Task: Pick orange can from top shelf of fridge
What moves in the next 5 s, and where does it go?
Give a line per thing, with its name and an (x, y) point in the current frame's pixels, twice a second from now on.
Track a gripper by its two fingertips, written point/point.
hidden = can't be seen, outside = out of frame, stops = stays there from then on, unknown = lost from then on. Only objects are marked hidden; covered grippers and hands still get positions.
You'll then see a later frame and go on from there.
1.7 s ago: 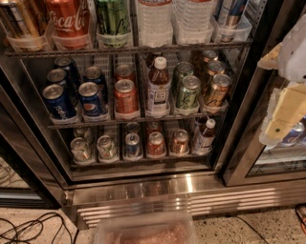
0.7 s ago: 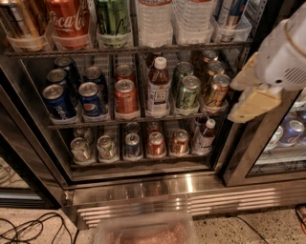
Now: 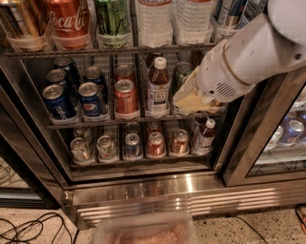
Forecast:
robot gripper: (175, 104)/(174, 98) (174, 102)/(173, 96) (158, 105)/(158, 99) (139, 108)/(139, 102) (124, 102)/(125, 96) (120, 101)/(121, 94) (101, 93)/(103, 86) (76, 82)/(78, 75) (59, 73)/(61, 65) (45, 65)/(47, 56) (34, 53)/(36, 44)

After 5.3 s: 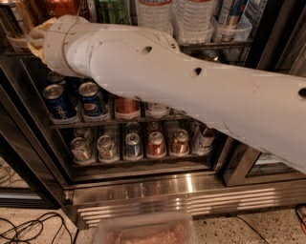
robot gripper: (28, 44)/(30, 34) (22, 33)/(25, 23) (21, 24)/(25, 13) (12, 27)/(27, 6) (2, 36)/(33, 2) (0, 38)/(33, 2) (0, 34)/(33, 1) (0, 29)/(33, 1) (1, 26)/(31, 3) (0, 26)/(29, 4) (0, 26)/(27, 5)

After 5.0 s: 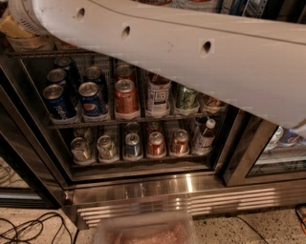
orange can: (21, 21) (21, 21) (20, 21) (19, 20) (17, 18) (14, 12) (14, 9) (21, 12) (28, 19) (28, 23) (28, 28)
robot gripper: (0, 26)/(27, 5) (0, 25)/(27, 5) (0, 25)/(26, 4) (0, 23)/(25, 3) (0, 21)/(24, 1) (0, 16)/(21, 0) (0, 11)/(21, 0) (0, 11)/(27, 0) (0, 17)/(33, 0) (0, 23)/(34, 0) (0, 28)/(35, 0)

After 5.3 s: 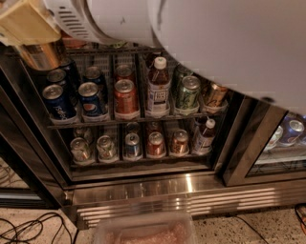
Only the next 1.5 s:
orange can: (29, 30) (33, 42) (37, 47) (50, 65)
robot gripper: (0, 32)/(35, 0) (0, 42)/(39, 1) (0, 47)/(43, 1) (7, 68)/(53, 17)

